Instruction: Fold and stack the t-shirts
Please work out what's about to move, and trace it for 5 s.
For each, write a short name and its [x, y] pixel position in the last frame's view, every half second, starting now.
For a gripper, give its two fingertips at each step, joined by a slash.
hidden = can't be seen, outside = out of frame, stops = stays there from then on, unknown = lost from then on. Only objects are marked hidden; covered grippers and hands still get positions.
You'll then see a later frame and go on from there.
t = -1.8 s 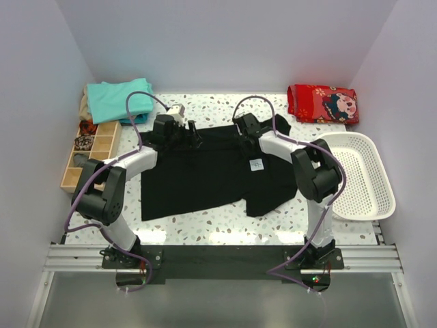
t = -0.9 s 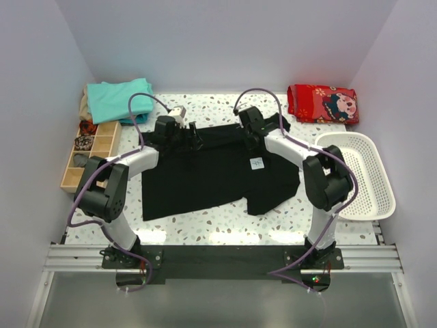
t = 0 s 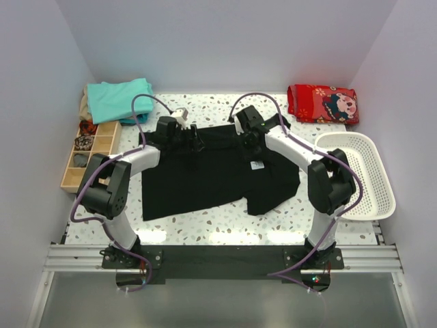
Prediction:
robot's left gripper: [189, 145]/[204, 145] [181, 143]/[198, 142] [171, 148]/[187, 145] [169, 139]/[185, 136] [178, 136]/[196, 136] [166, 168]/[184, 165] [156, 194]/[175, 187] [155, 202]/[174, 195] [154, 200]/[174, 192] [157, 193]/[177, 186] [158, 192]/[178, 185]
robot's right gripper: [245, 157]/[249, 155] [259, 140]/[269, 138] [265, 131]/[273, 131] [272, 131]/[281, 131] [279, 140]/[291, 143] [271, 186]/[282, 191] [266, 197]/[277, 202] [266, 200]/[271, 203] [264, 185]/[265, 185] [256, 174]/[268, 176] [263, 193]/[276, 196]

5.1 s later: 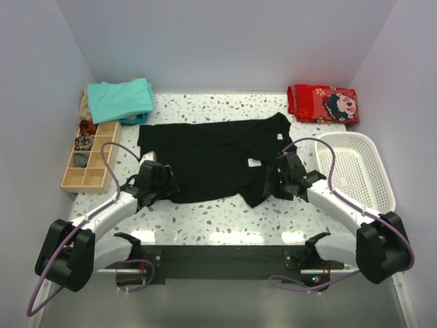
robot's left gripper: [158, 194]/[177, 187] [152, 206]/[171, 196] [142, 211]/[162, 198] [148, 212]/[156, 206] [153, 207]/[153, 207] [153, 206]/[153, 206] [154, 207]/[154, 207] [157, 197]/[157, 197] [157, 193]/[157, 193] [153, 173]/[153, 173] [155, 162]/[160, 161]
robot's right gripper: [262, 194]/[275, 196] [258, 188]/[271, 189] [258, 186]/[271, 186] [262, 184]/[276, 185] [264, 186]/[278, 188] [259, 191]/[269, 194] [262, 190]/[262, 190] [270, 202]/[270, 202] [275, 190]/[275, 190] [274, 175]/[274, 175] [268, 156]/[275, 157]

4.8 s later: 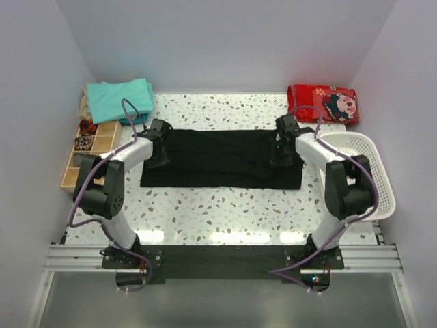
black t-shirt: [222, 158] [222, 158] [222, 158] [222, 158] [222, 158] [222, 158] [222, 158] [222, 155] [214, 164] [212, 167] [210, 169]
robot's left gripper: [158, 166]/[158, 166] [146, 151]/[161, 147] [152, 156]/[167, 152] [155, 157]/[170, 153] [155, 157]/[170, 154] [157, 150]/[176, 146] [168, 149]/[185, 144] [173, 157]/[190, 153] [185, 191]/[201, 188] [187, 153]/[206, 153] [221, 119]/[235, 122]
robot's right gripper: [271, 168]/[273, 168] [270, 143]/[281, 144] [262, 170]/[272, 171] [257, 177]/[267, 178] [250, 148]/[260, 148] [263, 150]/[276, 150] [265, 154]/[277, 154] [254, 143]/[265, 144] [231, 122]/[243, 123] [235, 113]/[247, 113] [257, 138]/[272, 138]

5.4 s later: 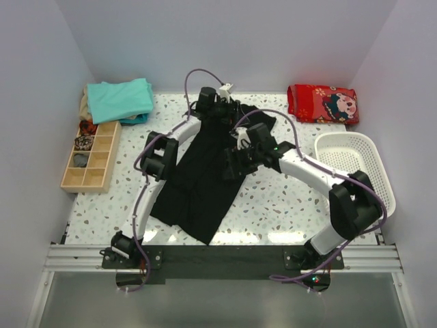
black t-shirt: [209, 172] [205, 165] [203, 165] [208, 169] [212, 171] stops
robot's left gripper: [238, 117]/[249, 121] [219, 113]/[230, 115] [214, 112]/[225, 115] [210, 117]/[222, 119] [206, 108]/[223, 111] [177, 151]/[198, 150] [170, 208]/[189, 202] [170, 230]/[189, 223] [175, 238]/[190, 234] [182, 239]/[185, 238] [182, 232]/[182, 232]
robot's right gripper: [224, 176]/[236, 172] [207, 195]/[217, 191] [197, 210]/[207, 204] [211, 218]/[223, 212] [218, 200]/[232, 191] [247, 187]/[267, 182] [249, 205]/[268, 202] [244, 215]/[261, 214] [239, 229]/[254, 228] [244, 229]/[248, 229] [243, 221]/[243, 221]

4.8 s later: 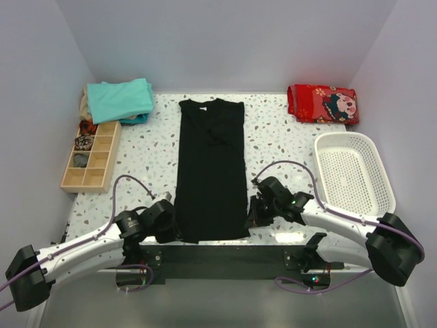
black t-shirt: [212, 171] [212, 162] [212, 152] [212, 147] [212, 146] [212, 145] stops
robot's left gripper: [181, 238]/[181, 238] [189, 215]/[189, 215] [188, 184]/[189, 184] [191, 169]/[191, 169] [194, 158]/[194, 158] [178, 150]/[196, 148] [194, 155]/[210, 154] [194, 153]/[210, 152] [176, 153]/[193, 152] [163, 145]/[185, 141] [170, 182]/[190, 180]
robot's right gripper: [245, 226]/[245, 226] [238, 206]/[238, 206] [239, 174]/[239, 174] [237, 161]/[237, 161] [245, 158]/[245, 158] [243, 145]/[256, 143] [226, 156]/[237, 155] [228, 162]/[238, 161] [231, 156]/[242, 155] [241, 141]/[256, 140] [252, 167]/[266, 168]

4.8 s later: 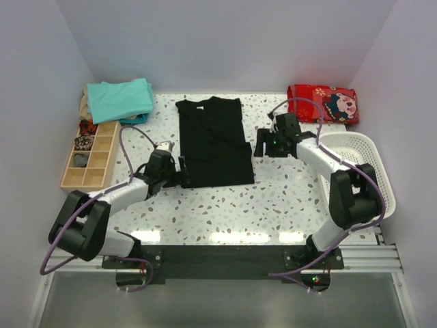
black t-shirt: [214, 143] [214, 143] [214, 143] [215, 144] [218, 167] [217, 159] [215, 147] [215, 138] stops
robot's left gripper: [168, 180]/[188, 177] [177, 185]/[195, 183] [187, 183]/[199, 181] [193, 182]/[193, 182] [198, 208]/[198, 208] [194, 184]/[194, 184] [188, 141]/[188, 141] [191, 120]/[194, 119] [176, 107]/[190, 105] [201, 110]/[211, 110] [205, 117]/[214, 116]
robot's right gripper: [254, 155]/[269, 155] [247, 177]/[259, 179] [242, 178]/[248, 180] [242, 180]/[242, 180] [245, 206]/[246, 206] [248, 174]/[248, 174] [241, 139]/[241, 139] [236, 116]/[242, 116] [247, 109]/[258, 110] [217, 115]/[227, 114] [218, 120]/[227, 120]

